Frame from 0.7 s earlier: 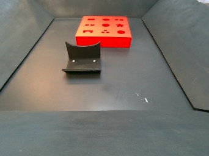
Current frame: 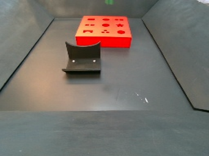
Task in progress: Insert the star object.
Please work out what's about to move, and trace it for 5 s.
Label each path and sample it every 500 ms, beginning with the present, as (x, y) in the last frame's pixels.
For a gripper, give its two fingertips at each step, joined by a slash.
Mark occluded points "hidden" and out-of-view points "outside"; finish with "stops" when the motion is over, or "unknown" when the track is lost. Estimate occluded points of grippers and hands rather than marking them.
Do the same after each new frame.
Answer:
green star peg: (109, 1) (113, 5) (116, 8) (119, 11) (120, 11) (119, 10) (119, 10) (120, 11) (120, 12) (120, 12) (121, 12)

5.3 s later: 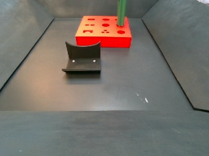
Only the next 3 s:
green star peg: (121, 12) (121, 12) (120, 13) (120, 14) (120, 14) stops
robot gripper: outside outside outside (117, 3)/(126, 1) (116, 6)/(126, 3) (116, 8)/(126, 5) (116, 10)/(125, 7)

